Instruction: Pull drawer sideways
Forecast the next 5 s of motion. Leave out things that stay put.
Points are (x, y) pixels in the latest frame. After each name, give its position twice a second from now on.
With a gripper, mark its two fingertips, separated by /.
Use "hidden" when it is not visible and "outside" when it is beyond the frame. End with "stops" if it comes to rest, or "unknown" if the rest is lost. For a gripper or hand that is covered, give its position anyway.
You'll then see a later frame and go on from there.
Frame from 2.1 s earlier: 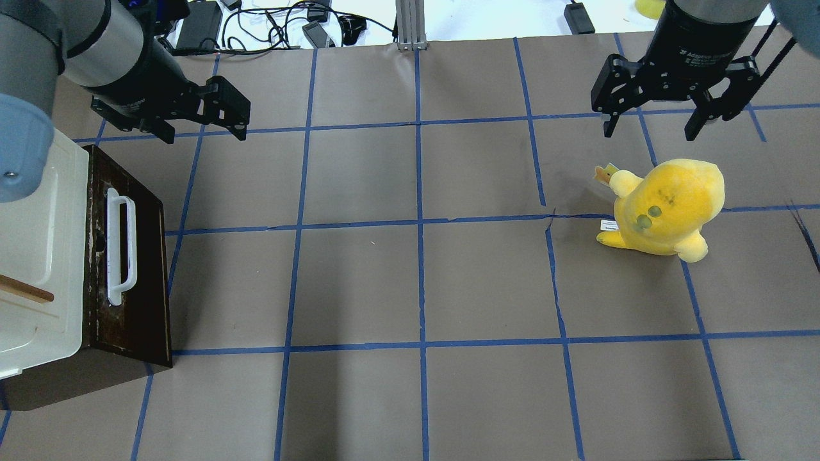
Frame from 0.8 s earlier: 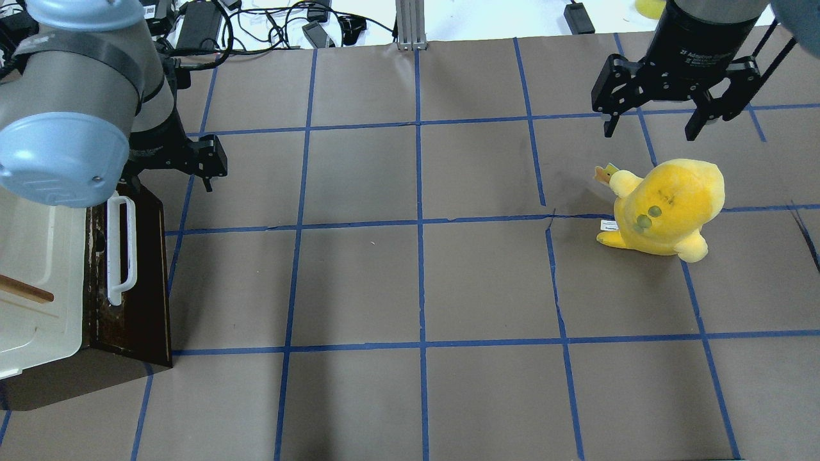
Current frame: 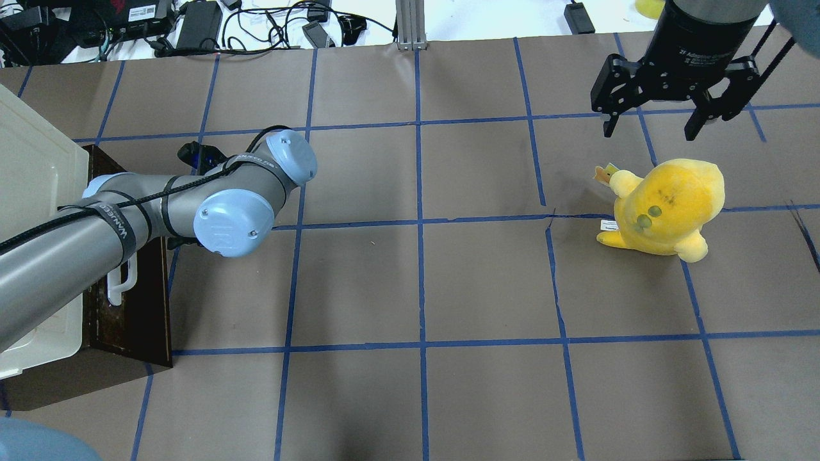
wooden drawer with white handle: (59, 259) (59, 259) (59, 259) (59, 259) (58, 259) (57, 259) (57, 259) (59, 259) (60, 259) (73, 256) (85, 255)
robot's left gripper: (116, 227)/(167, 242) (121, 217)/(164, 239) (121, 209)/(157, 233) (112, 214)/(148, 240) (105, 214)/(138, 239) (109, 221)/(125, 233) (114, 224)/(126, 233) (116, 225)/(128, 234) (121, 225)/(129, 231) (132, 218)/(140, 224) (147, 214)/(154, 220)

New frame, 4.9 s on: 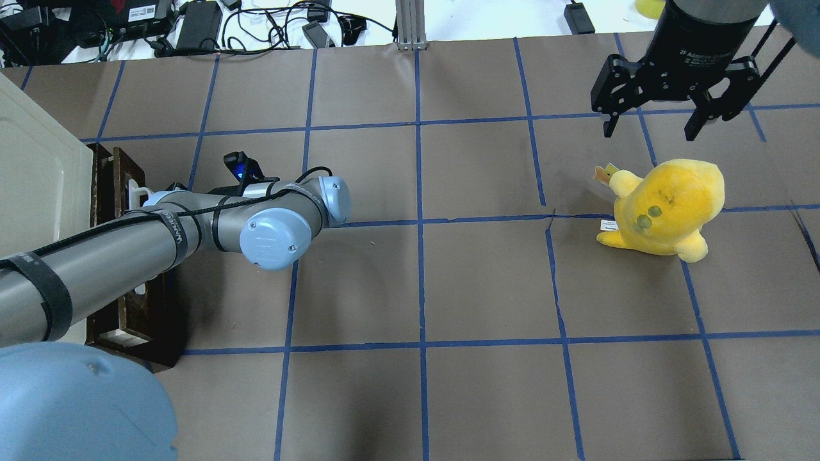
wooden drawer with white handle: (83, 255) (90, 254) (102, 252) (108, 250) stops
robot's left gripper: (144, 214)/(152, 220) (153, 212)/(161, 218) (162, 210)/(170, 216) (171, 207)/(179, 213) (178, 205)/(185, 211) (181, 204)/(189, 210) (183, 203)/(190, 209) (183, 203)/(190, 209) (179, 206)/(186, 212) (173, 204)/(191, 219) (164, 208)/(180, 220)

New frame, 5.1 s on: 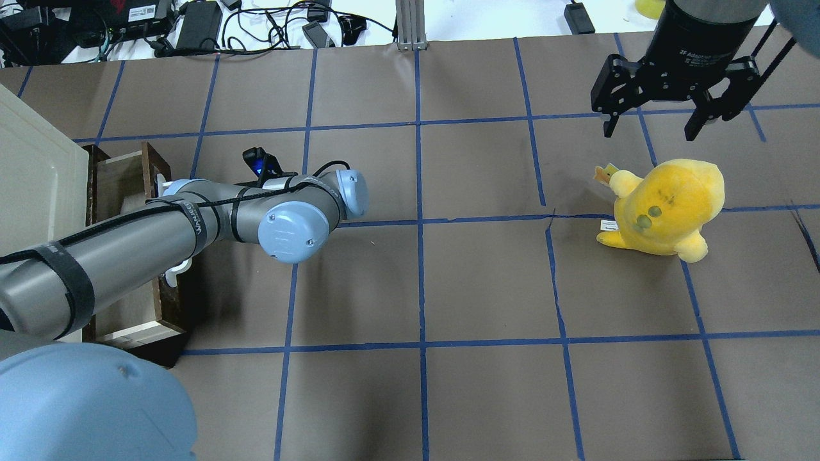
wooden drawer with white handle: (114, 248) (115, 248) (116, 248) (119, 248) (123, 247) (127, 247) (133, 246) (137, 245) (142, 243) stops
robot's left gripper: (166, 210)/(177, 218) (166, 209)/(176, 217) (168, 208)/(175, 214) (171, 207)/(178, 213) (175, 205)/(183, 211) (178, 205)/(186, 211) (185, 205)/(192, 211) (188, 203)/(196, 209) (193, 202)/(201, 208) (190, 198)/(202, 207) (182, 186)/(216, 214)

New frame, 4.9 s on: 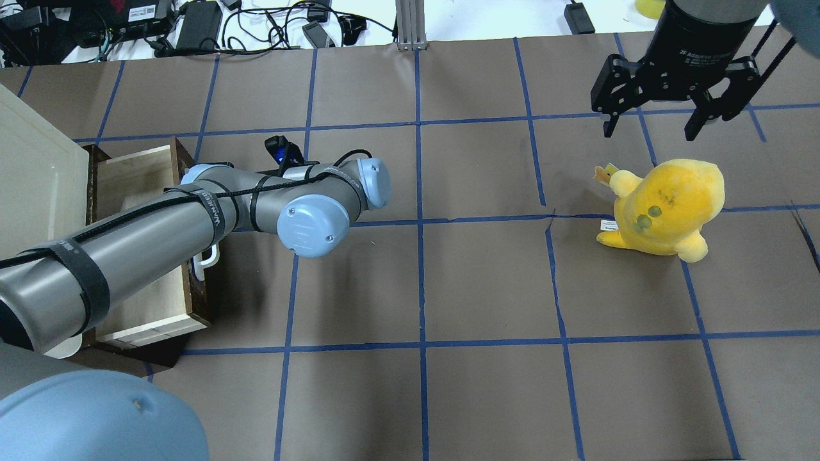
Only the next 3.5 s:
robot's left gripper: (182, 189)/(213, 214) (201, 190)/(243, 214) (222, 166)/(276, 183) (179, 120)/(243, 133) (174, 123)/(240, 130) (180, 127)/(245, 132) (174, 137)/(240, 137) (174, 143)/(240, 139)

